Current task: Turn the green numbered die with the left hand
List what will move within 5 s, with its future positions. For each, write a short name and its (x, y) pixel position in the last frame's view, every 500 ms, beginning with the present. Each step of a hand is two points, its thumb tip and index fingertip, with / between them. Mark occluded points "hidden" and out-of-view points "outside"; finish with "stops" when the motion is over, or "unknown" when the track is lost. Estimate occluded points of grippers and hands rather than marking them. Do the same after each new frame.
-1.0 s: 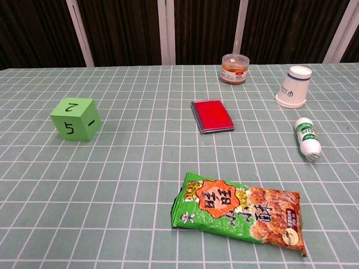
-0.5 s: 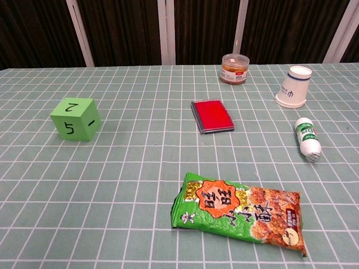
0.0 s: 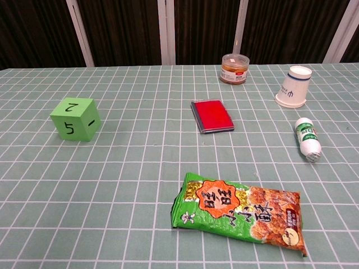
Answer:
green numbered die: (76, 119) (76, 119) (76, 119) (76, 119) (76, 119) (76, 119) (67, 120) (58, 121) (48, 122) (33, 126) (23, 132)
left robot hand: outside outside outside (70, 97)/(90, 94) (84, 107)/(102, 104) (80, 110)/(98, 107) (68, 112)/(85, 108) (57, 108)/(75, 105) (42, 107)/(61, 104) (20, 109)/(41, 105) (3, 116)/(25, 111)

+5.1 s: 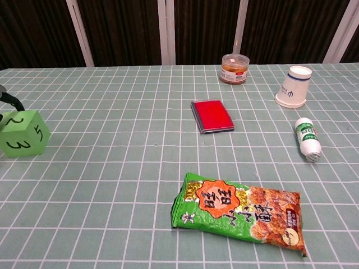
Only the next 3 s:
green numbered die: (22, 133) (14, 139) (9, 145) (7, 151) (9, 157) (28, 154) (30, 155)
left robot hand: (1, 117)/(22, 112) (0, 123)/(8, 117) outside outside outside (0, 154)/(2, 145) outside

